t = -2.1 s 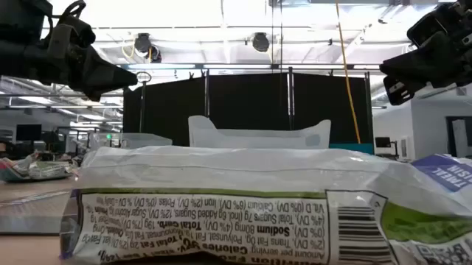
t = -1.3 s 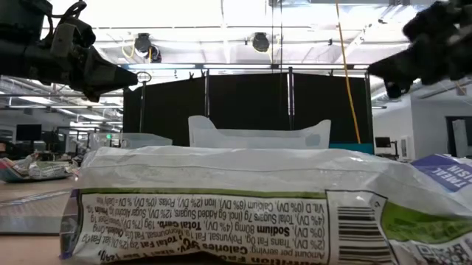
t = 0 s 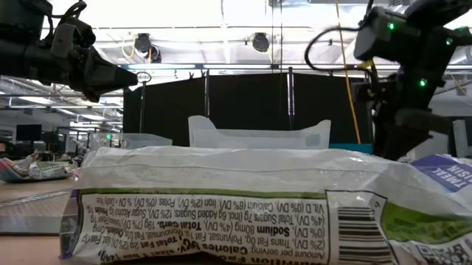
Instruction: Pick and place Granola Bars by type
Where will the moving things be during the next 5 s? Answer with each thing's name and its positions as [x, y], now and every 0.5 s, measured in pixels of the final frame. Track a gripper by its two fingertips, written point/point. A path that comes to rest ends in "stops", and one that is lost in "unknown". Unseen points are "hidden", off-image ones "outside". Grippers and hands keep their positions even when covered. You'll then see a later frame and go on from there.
blue and orange granola bar: hidden hidden hidden hidden hidden [368, 155] [344, 123] [325, 92] [326, 100] [329, 115] [332, 130]
robot's right gripper: [391, 173]/[383, 164] [393, 180]/[388, 170] [392, 180]/[387, 170] [396, 182]/[390, 175] [394, 180]/[392, 177] [382, 174]/[381, 173] [348, 132]/[348, 132] [327, 93]/[327, 93] [328, 100]/[328, 100] [331, 125]/[331, 125] [337, 139]/[337, 139]

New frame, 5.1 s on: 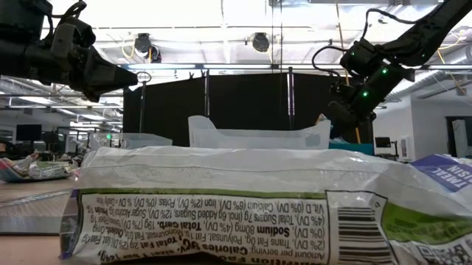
robot's right gripper: [336, 140]/[336, 140] [336, 140]/[336, 139] [334, 139]/[336, 139] [312, 122]/[313, 124] [300, 64]/[298, 68] [340, 21]/[336, 26] [387, 48]/[384, 51] [423, 99]/[420, 101] outside/[464, 144] outside/[466, 161] outside/[465, 176]

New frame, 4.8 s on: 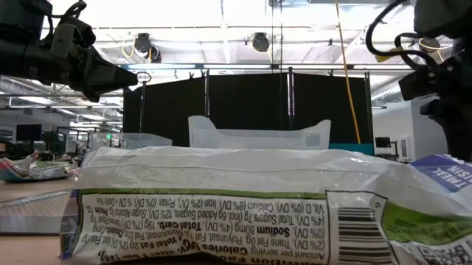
green and orange granola bar: hidden hidden hidden [438, 172] [431, 161] [426, 145] [413, 121] [401, 96] [391, 74] [393, 63] [390, 54]
robot's right gripper: outside outside/[460, 177] [463, 179]/[458, 177] [455, 177]/[455, 177] [446, 165]/[445, 165] [435, 151]/[435, 151] [415, 131]/[415, 131] [408, 107]/[407, 107] [402, 81]/[402, 81] [404, 68]/[404, 68] [402, 53]/[402, 53]

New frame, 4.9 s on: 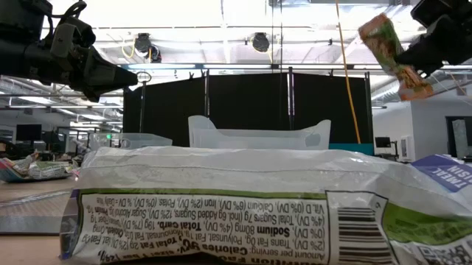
green and orange granola bar: [393, 57] [375, 42] [361, 49] [353, 59] [349, 77] [343, 92] [336, 105] [333, 122] [335, 132] [336, 135] hidden
robot's right gripper: [403, 63]/[403, 63] [383, 50]/[383, 50] [370, 57]/[370, 57] [360, 68]/[360, 68] [357, 82]/[357, 82] [349, 104]/[349, 104] [341, 108]/[341, 108] [338, 128]/[338, 128] [341, 141]/[341, 141] stops

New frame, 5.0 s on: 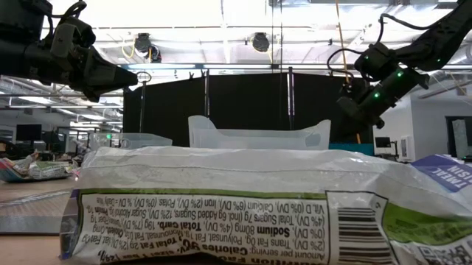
robot's right gripper: [338, 139]/[342, 140] [327, 112]/[326, 121] [334, 43]/[324, 58] [366, 34]/[357, 49] [450, 100]/[447, 106] outside outside outside outside [432, 115]/[432, 115] [442, 115]/[430, 124]

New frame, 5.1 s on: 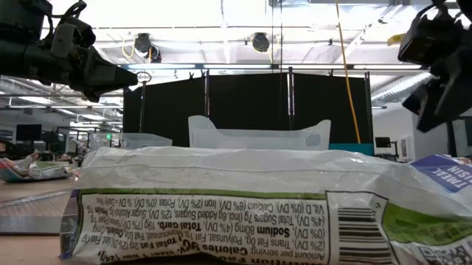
blue and orange granola bar: hidden hidden hidden hidden [381, 93] [360, 84] [336, 81] [331, 91] [332, 116] [330, 140] hidden
robot's right gripper: [446, 124]/[430, 136] [445, 154]/[427, 164] [447, 179]/[431, 185] [439, 185]/[438, 185] [417, 123]/[417, 123] [381, 92]/[381, 92] [351, 92]/[351, 92] [344, 92]/[344, 92] [348, 122]/[348, 122] [343, 145]/[343, 145] [342, 153]/[342, 153]

